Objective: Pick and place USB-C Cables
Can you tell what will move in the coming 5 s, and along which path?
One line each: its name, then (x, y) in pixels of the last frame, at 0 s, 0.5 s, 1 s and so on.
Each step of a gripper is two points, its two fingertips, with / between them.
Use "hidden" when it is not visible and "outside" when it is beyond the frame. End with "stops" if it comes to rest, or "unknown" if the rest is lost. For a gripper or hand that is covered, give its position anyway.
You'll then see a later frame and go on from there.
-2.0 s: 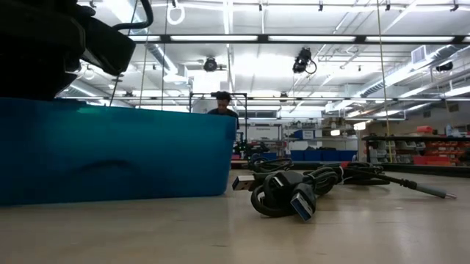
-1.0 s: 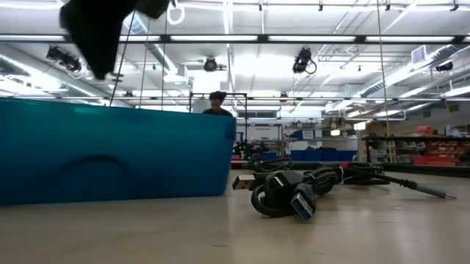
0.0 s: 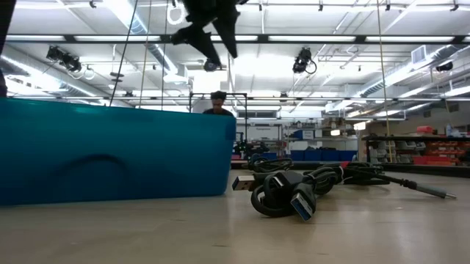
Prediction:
black coiled cable: hidden hidden hidden hidden hidden hidden (224, 163) (199, 103) (168, 27) (73, 75) (54, 101)
robot's left gripper: (221, 65)/(236, 57) (217, 89)/(233, 83) (219, 131)/(238, 127) (210, 146)/(228, 145) (216, 157)/(233, 157) (212, 172)/(228, 173) (232, 167)/(233, 167) (272, 82)/(273, 81) (200, 22)/(201, 21) (86, 83)/(85, 83) (72, 120)/(72, 120)

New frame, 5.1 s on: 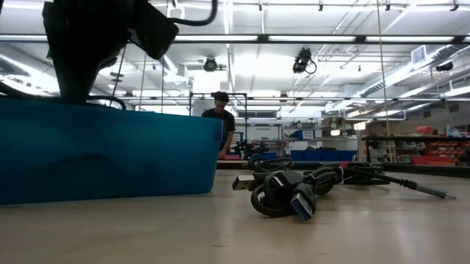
robot's left gripper: (71, 114)/(71, 114) (98, 124)/(98, 124) (99, 141)/(100, 140) (133, 99)/(142, 88) (194, 23)/(208, 17) (195, 14)/(208, 9) (190, 16)/(202, 12) stops
robot's right gripper: outside outside outside outside outside outside/(380, 18) outside outside outside outside outside

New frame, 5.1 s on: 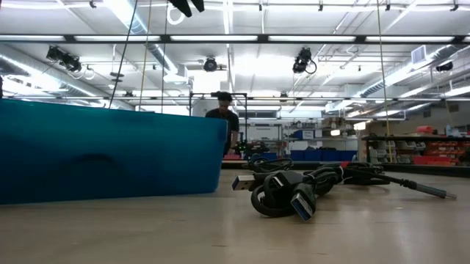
long black cable bundle with red strap: hidden hidden hidden (469, 170) (415, 43) (313, 16) (270, 21) hidden hidden hidden hidden
robot's left gripper: (191, 17)/(203, 12) (191, 18)/(203, 12) (191, 17)/(203, 12) (191, 17)/(203, 12) (191, 18)/(202, 13) (187, 14)/(199, 8) (176, 14)/(187, 9) (170, 30)/(179, 27) (136, 107)/(137, 107) (143, 135)/(143, 135) (191, 122)/(191, 122)
robot's right gripper: outside outside outside outside outside (318, 31)/(317, 33) outside outside outside outside outside

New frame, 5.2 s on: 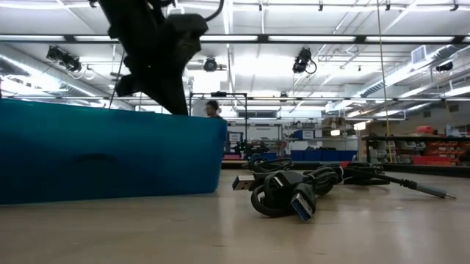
blue plastic bin: (106, 153) (106, 153) (106, 153) (106, 153) (106, 153) (145, 154) (178, 155) (184, 155) stops
long black cable bundle with red strap: hidden hidden hidden hidden hidden hidden hidden hidden (268, 11) (222, 55) (214, 82)
robot's left gripper: (185, 118)/(185, 118) (131, 115)/(131, 115) outside outside outside (24, 150)/(24, 150) (77, 146)/(77, 146) (132, 11)/(132, 11) outside stops
robot's right gripper: outside outside outside outside outside outside outside outside (267, 14)/(266, 17) (239, 75)/(238, 78) (223, 97)/(223, 98)

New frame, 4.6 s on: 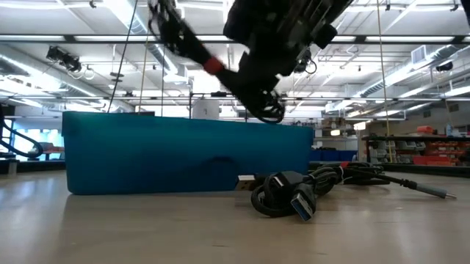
long black cable bundle with red strap: (215, 65) (214, 87) (229, 97) (239, 133) stops
short black cable bundle with red strap: (350, 169) (350, 169) (350, 169) (350, 169) (350, 169) (350, 169) (350, 169) (350, 169) (350, 169) (348, 168) (335, 155)
robot's right gripper: (232, 87)/(231, 90) (230, 105)/(230, 106) (247, 115)/(246, 116) (236, 91)/(232, 98) (271, 14)/(268, 21) (327, 17)/(329, 22) (354, 73)/(359, 78) (366, 131)/(372, 135) (343, 151)/(353, 154) (345, 179)/(356, 180) (342, 157)/(344, 158)

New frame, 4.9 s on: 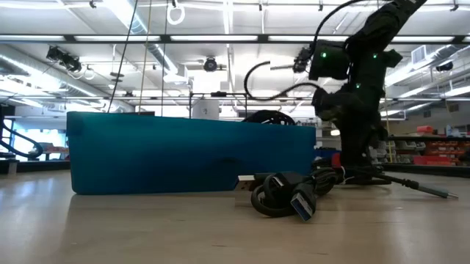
short black cable bundle with red strap: (343, 165) (306, 116) (268, 67) (246, 59) (230, 62) (224, 59) (226, 59) (229, 65) (231, 95) (229, 119) hidden
robot's right gripper: (345, 164)/(346, 165) (297, 66)/(298, 68) (262, 26)/(261, 29) (268, 74)/(266, 78) (233, 60)/(232, 64) (256, 86)/(255, 90) (258, 87)/(257, 90) (244, 63)/(242, 67) (241, 88)/(240, 91) (245, 129)/(244, 131) (248, 123)/(244, 131)

